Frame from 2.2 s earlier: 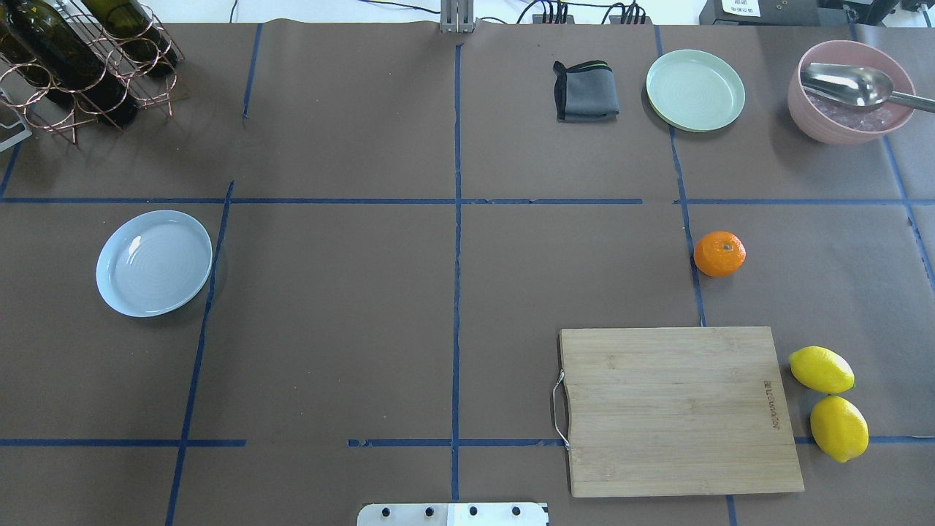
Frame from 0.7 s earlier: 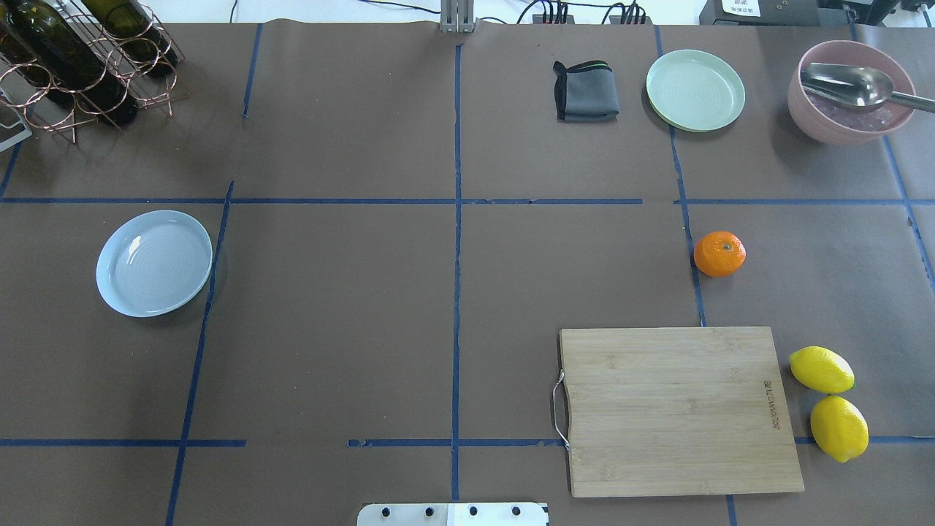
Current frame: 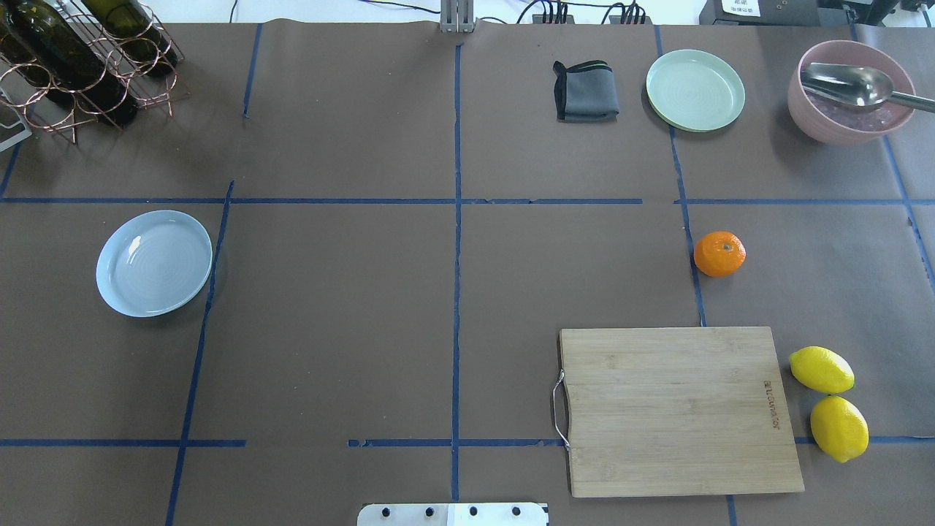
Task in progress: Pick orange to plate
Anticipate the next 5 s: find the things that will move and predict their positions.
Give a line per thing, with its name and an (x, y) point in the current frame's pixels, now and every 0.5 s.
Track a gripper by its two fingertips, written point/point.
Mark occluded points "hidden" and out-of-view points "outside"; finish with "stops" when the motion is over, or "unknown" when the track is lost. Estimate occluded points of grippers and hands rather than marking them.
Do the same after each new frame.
light blue plate: (155, 263) (155, 263) (155, 263) (157, 262) (160, 262) (180, 256) (256, 226) (360, 210) (449, 241) (456, 247) (459, 248)
robot's left gripper: outside outside/(6, 210) (33, 239)/(80, 238) (92, 263)/(122, 258) (104, 266)/(128, 262) (126, 260)/(127, 260) (194, 224)/(195, 223) (326, 216)/(327, 216) (394, 247)/(395, 247) (402, 249)/(405, 248) (372, 249)/(411, 241)

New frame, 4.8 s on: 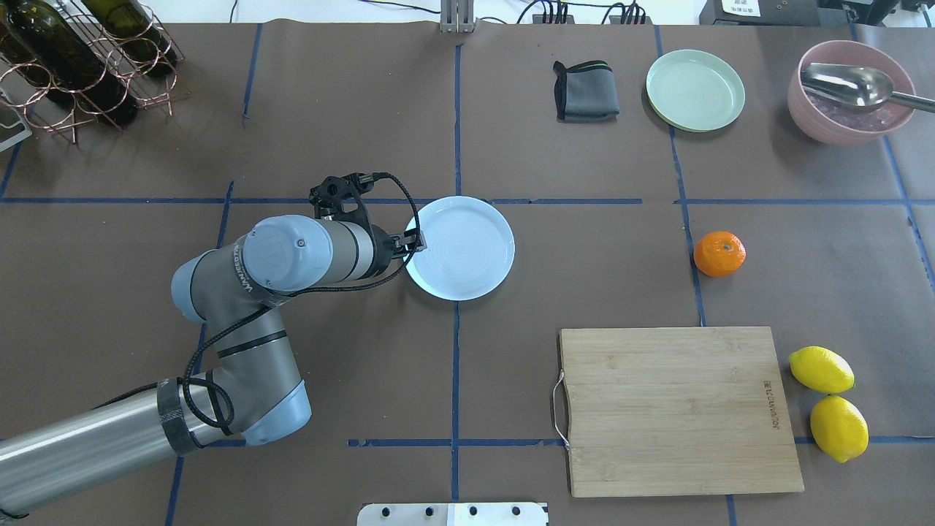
orange: (719, 254) (719, 254) (719, 254) (719, 254) (719, 254) (719, 254) (719, 254) (719, 254) (720, 254) (722, 253) (668, 242)
robot's left gripper: (390, 252)/(415, 244) (296, 218)/(351, 220) (79, 140)/(139, 159) outside outside outside outside outside stops
robot's right gripper: outside outside outside outside outside (797, 209)/(847, 192) (722, 248)/(772, 234) (703, 252)/(752, 237) (696, 254)/(744, 239) (694, 257)/(739, 243) (660, 245)/(698, 234)

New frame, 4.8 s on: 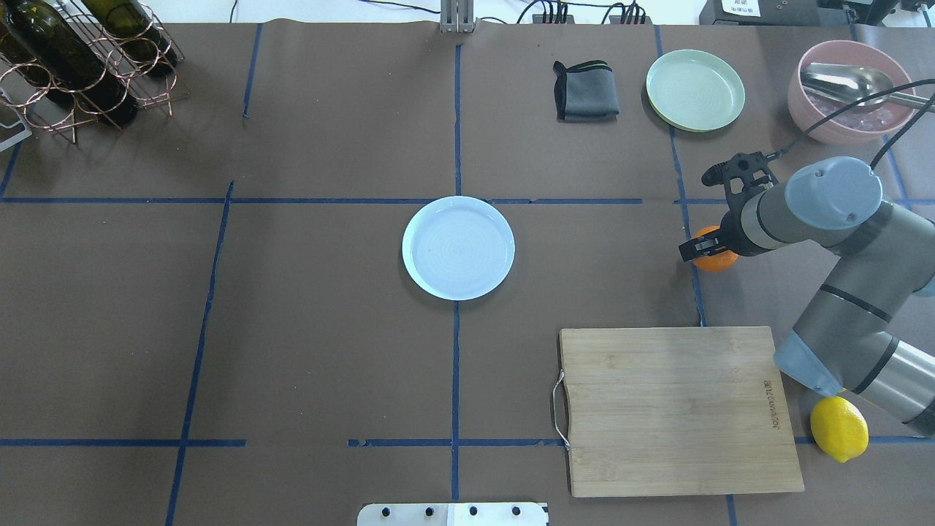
orange: (714, 248) (586, 232) (483, 226) (457, 239) stops
robot's right gripper: (686, 252)/(724, 240) (573, 232)/(613, 225) (453, 221)/(494, 218) (438, 240)/(479, 237) (433, 238)/(484, 234) (475, 179)/(531, 171) (659, 112)/(713, 91) (864, 111)/(911, 80) outside outside outside

